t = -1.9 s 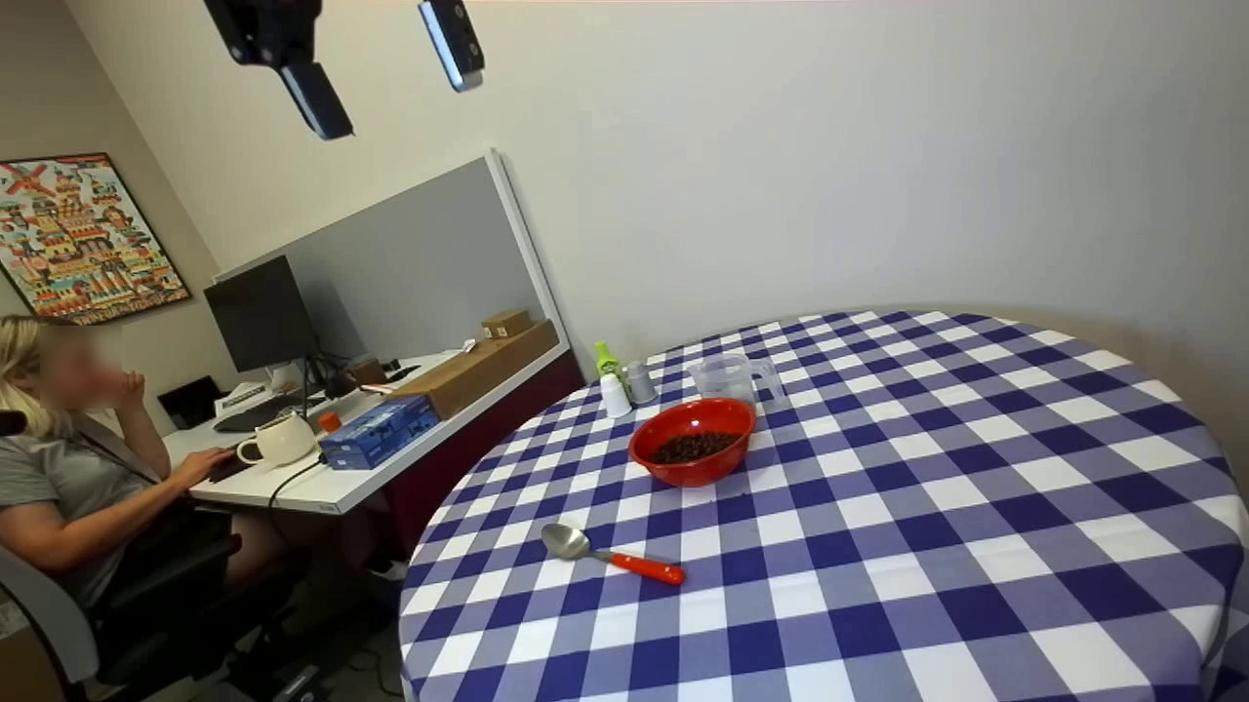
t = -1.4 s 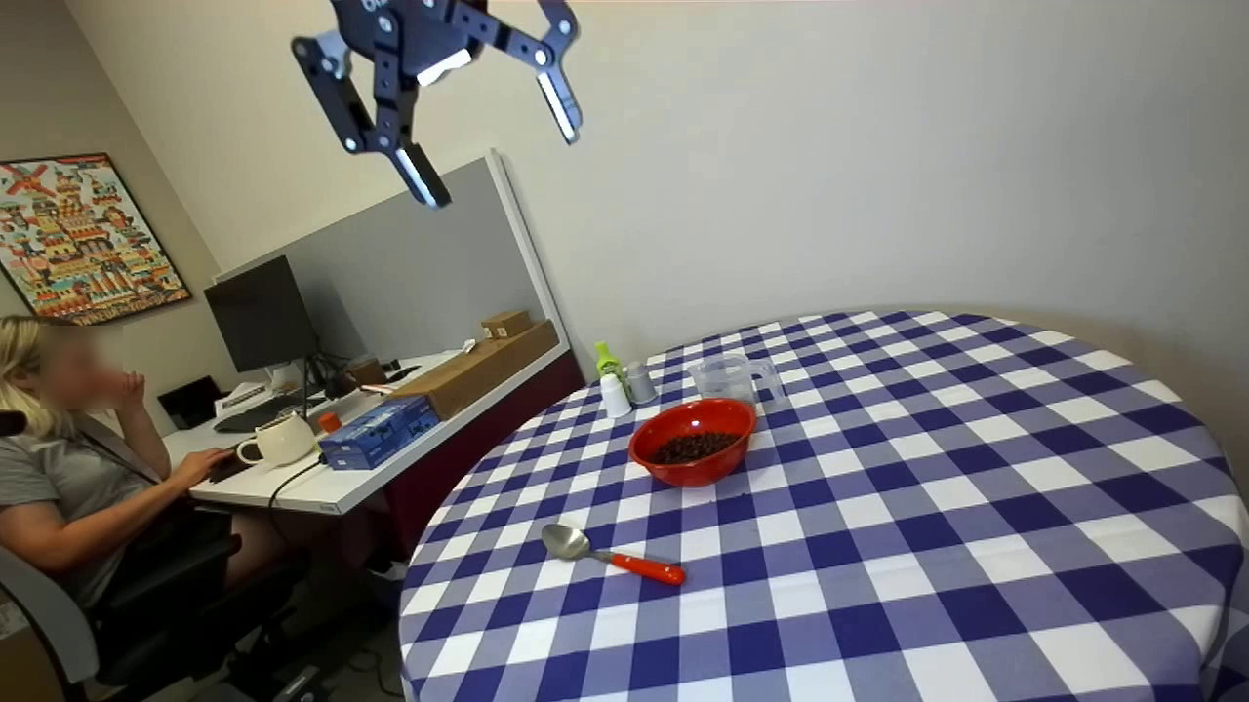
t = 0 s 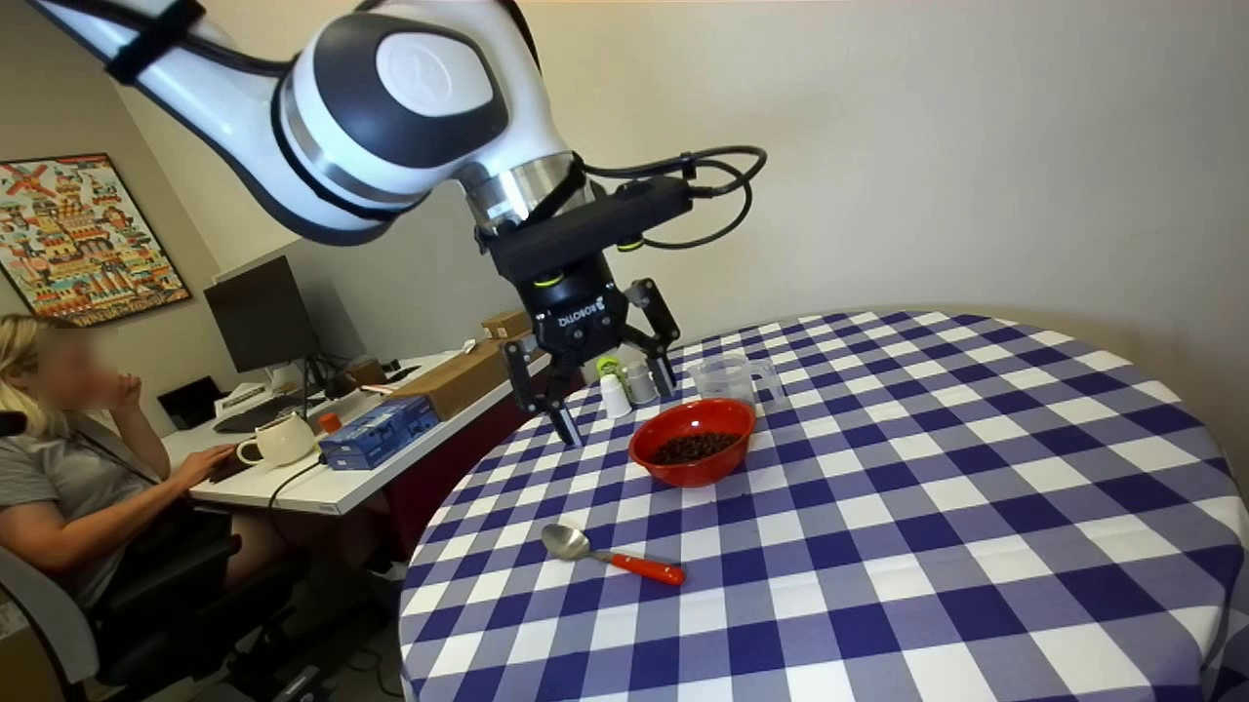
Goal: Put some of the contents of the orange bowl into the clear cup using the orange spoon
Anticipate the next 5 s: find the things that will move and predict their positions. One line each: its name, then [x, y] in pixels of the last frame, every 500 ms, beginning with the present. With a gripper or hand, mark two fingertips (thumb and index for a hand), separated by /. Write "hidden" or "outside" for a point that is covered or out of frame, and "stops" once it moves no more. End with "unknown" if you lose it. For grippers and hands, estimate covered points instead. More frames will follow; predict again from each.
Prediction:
spoon with orange handle: [611, 558] [611, 558] [611, 558] [611, 558] [611, 558] [612, 557] [617, 535] [626, 457] [635, 379] [689, 354] [742, 345]
gripper: [665, 396]/[583, 444] [678, 454]/[603, 503] [678, 489]/[610, 539] [680, 524]/[618, 576] [673, 557]/[619, 608] [667, 567]/[647, 588] [667, 566]/[656, 578] [658, 503]/[648, 514] [675, 384]/[664, 395] [771, 286]/[765, 299] [783, 317]/[782, 331]

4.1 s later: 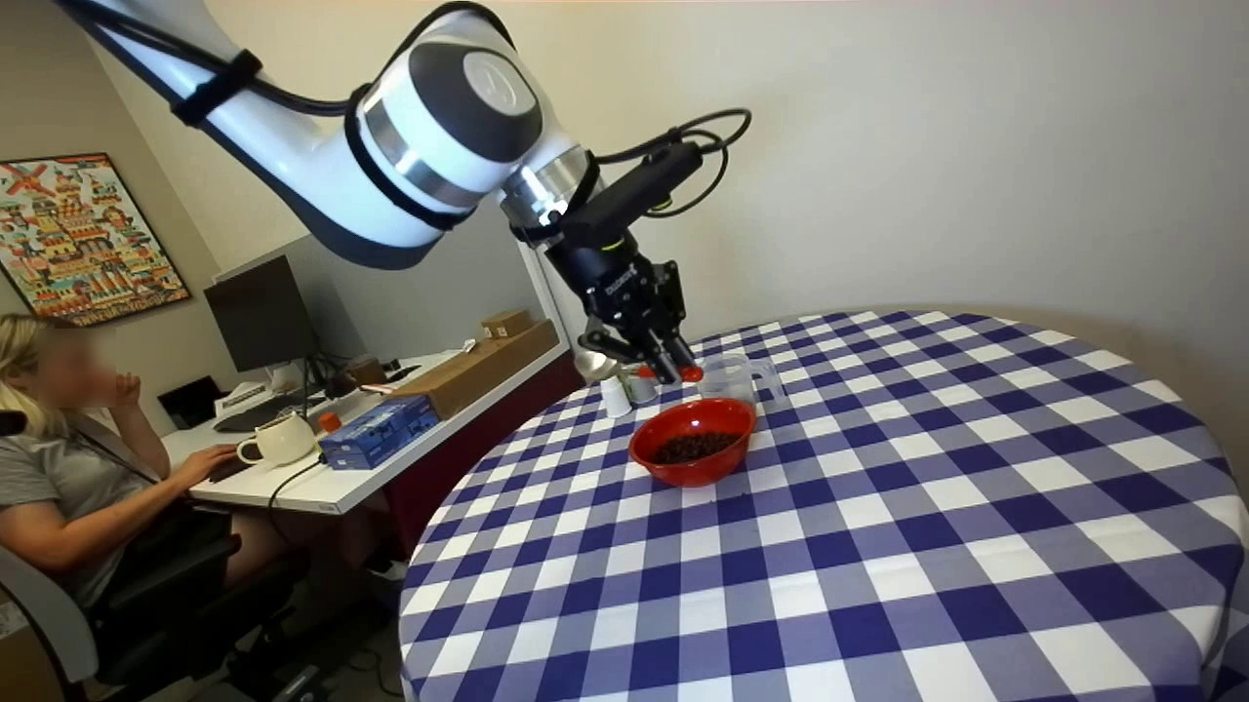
spoon with orange handle: [636, 369] [697, 352] [743, 352] [746, 385] [744, 395] [742, 411] [739, 420] [736, 425] [731, 429] stops
gripper: [689, 369]/[679, 381] [777, 282]/[772, 295] [783, 325]/[783, 339] [780, 356]/[780, 370] [775, 363]/[778, 376] [773, 379]/[776, 393] [774, 391]/[776, 405] [775, 401]/[775, 415] [767, 410]/[765, 423] [761, 407]/[757, 420] [774, 413]/[768, 426]

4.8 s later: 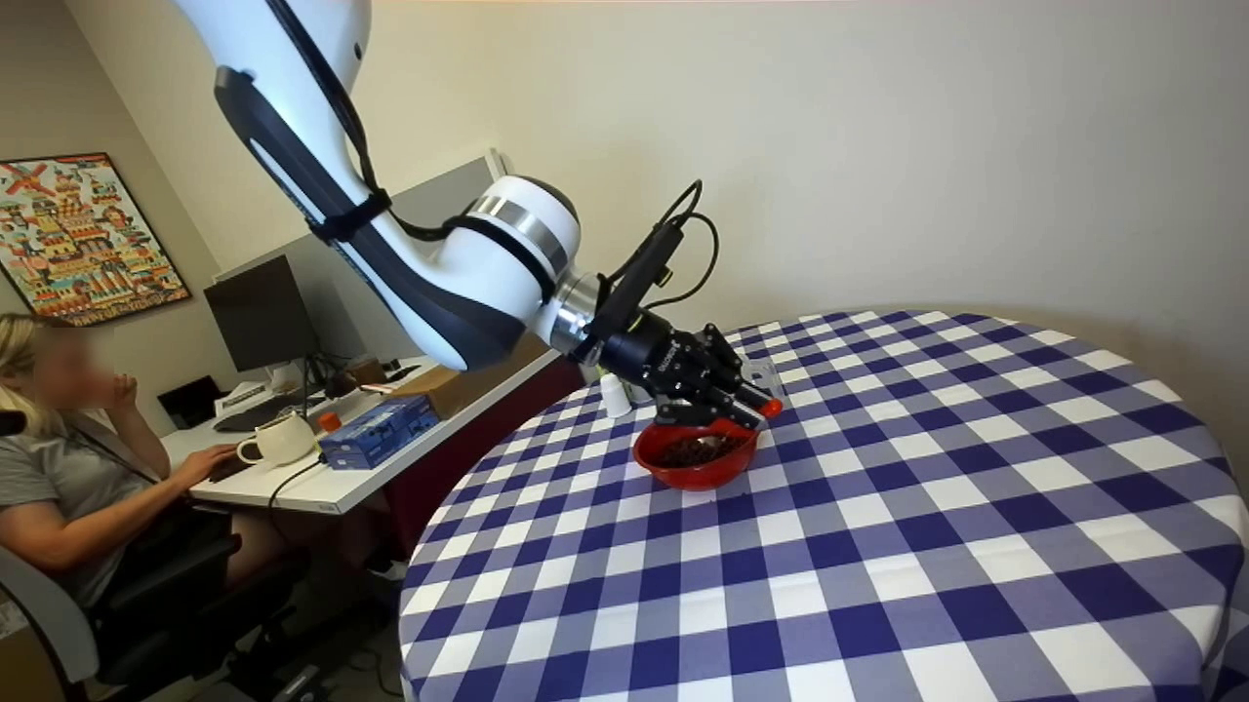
spoon with orange handle: [726, 429] [723, 436] [719, 442] [716, 449] [708, 449] [701, 450] [705, 415] [727, 371] [739, 312] [743, 269] [739, 254]
human hand on the left: [111, 386]/[103, 374] [111, 386]/[103, 374] [111, 386]/[103, 374] [116, 388]/[109, 376] [183, 410]/[189, 397] [251, 431]/[270, 418] stops
human hand on the right: [215, 456]/[236, 447] [215, 456]/[236, 447] [215, 456]/[236, 447] [215, 456]/[237, 446] [225, 449]/[246, 441] [236, 443]/[255, 435] stops
gripper: [767, 408]/[762, 422] [782, 422]/[775, 435] [783, 425]/[774, 439] [762, 443]/[751, 455] [730, 459]/[717, 470] [733, 447]/[718, 457] [732, 417]/[715, 424] [757, 372]/[741, 380] [769, 308]/[752, 316] [771, 253]/[755, 262] [767, 244]/[752, 254]

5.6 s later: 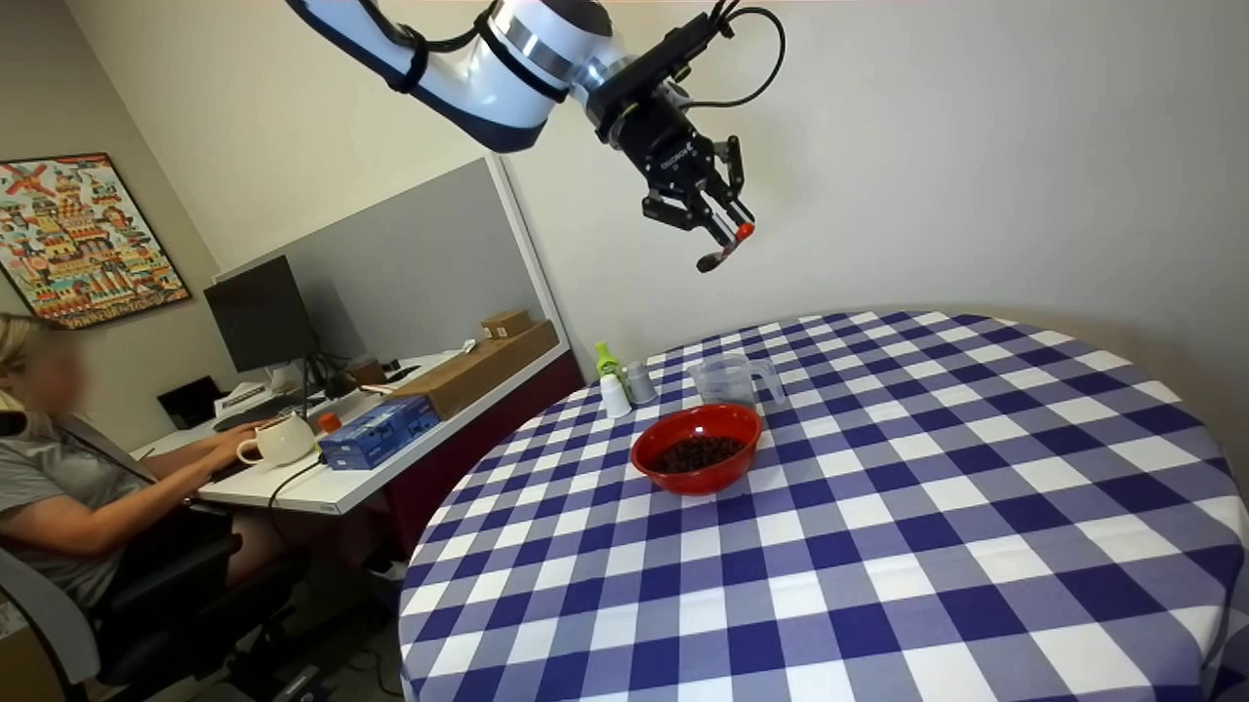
spoon with orange handle: [726, 248] [724, 251] [728, 273] [733, 295] [738, 318] [742, 321] [747, 323] [744, 318] [737, 311] [725, 260] [653, 324]
human hand on the left: [254, 435]/[271, 425] [252, 435]/[269, 425] [248, 431]/[264, 423] [244, 427]/[258, 420] [240, 423]/[252, 417] [239, 419]/[251, 415] stops
gripper: [753, 232]/[739, 242] [748, 232]/[736, 242] [753, 259]/[741, 269] [751, 287]/[739, 297] [762, 301]/[751, 312] [769, 307]/[759, 318] [769, 310]/[760, 322] [772, 302]/[766, 315] [764, 309]/[756, 322] [768, 236]/[754, 249] [707, 307]/[688, 318]

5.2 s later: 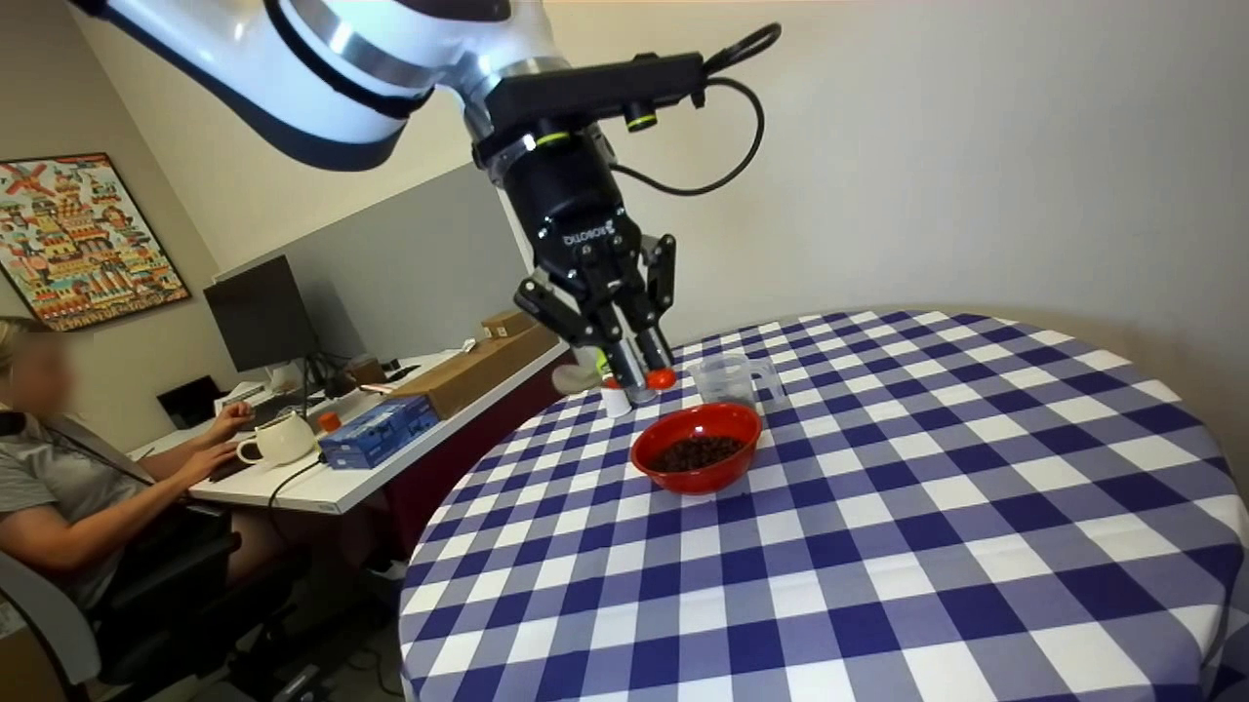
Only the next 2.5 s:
spoon with orange handle: [613, 378] [603, 479] [635, 527] [661, 546] stops
gripper: [665, 382]/[645, 391] [659, 485]/[643, 497] [697, 539]/[684, 551] [717, 562]/[708, 575] [723, 545]/[697, 578] [711, 381]/[634, 426]

